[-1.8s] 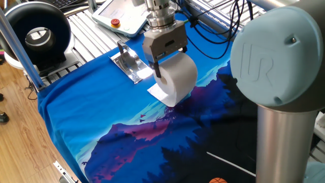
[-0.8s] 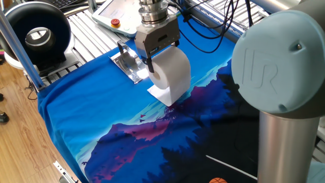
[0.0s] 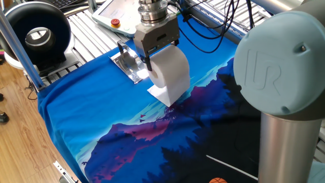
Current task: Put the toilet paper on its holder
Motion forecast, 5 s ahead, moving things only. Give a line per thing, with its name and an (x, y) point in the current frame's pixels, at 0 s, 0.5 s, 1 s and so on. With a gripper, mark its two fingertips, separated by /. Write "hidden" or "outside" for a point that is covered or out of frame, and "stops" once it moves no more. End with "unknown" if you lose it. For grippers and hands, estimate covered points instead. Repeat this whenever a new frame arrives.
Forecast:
white toilet paper roll: (168, 67) (170, 66) (173, 66) (170, 65) (162, 65) (151, 70) (148, 70) stops
robot gripper: (150, 71)/(177, 51) (153, 70)/(179, 51) (155, 69)/(182, 50) (158, 71)/(174, 48) (156, 74)/(158, 48) (152, 79)/(140, 54) (153, 79)/(135, 55) (155, 78)/(134, 55) stops

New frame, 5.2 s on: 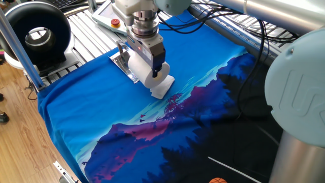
white toilet paper roll: (149, 69) (151, 70) (153, 70) (156, 69) (161, 69) (160, 71) (155, 72) (149, 74) (147, 73) (146, 72) (145, 71)
robot gripper: (154, 77)/(134, 54) (156, 79)/(136, 55) (158, 79)/(139, 55) (160, 78)/(142, 54) (165, 78)/(147, 54) (164, 80)/(146, 56) (159, 81)/(141, 57) (153, 83)/(136, 58) (151, 82)/(133, 58) (151, 80)/(132, 57) (151, 79)/(131, 56)

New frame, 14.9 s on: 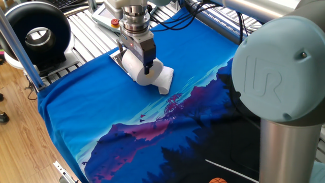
white toilet paper roll: (143, 67) (142, 64) (141, 64) (141, 64) (142, 63) (141, 63) (140, 63) (139, 62) (137, 60) stops
robot gripper: (147, 74)/(128, 51) (146, 72)/(127, 49) (145, 72)/(127, 49) (145, 71)/(127, 48) (146, 71)/(127, 48) (145, 71)/(127, 48) (144, 70)/(126, 48) (143, 70)/(125, 47) (140, 68)/(123, 46) stops

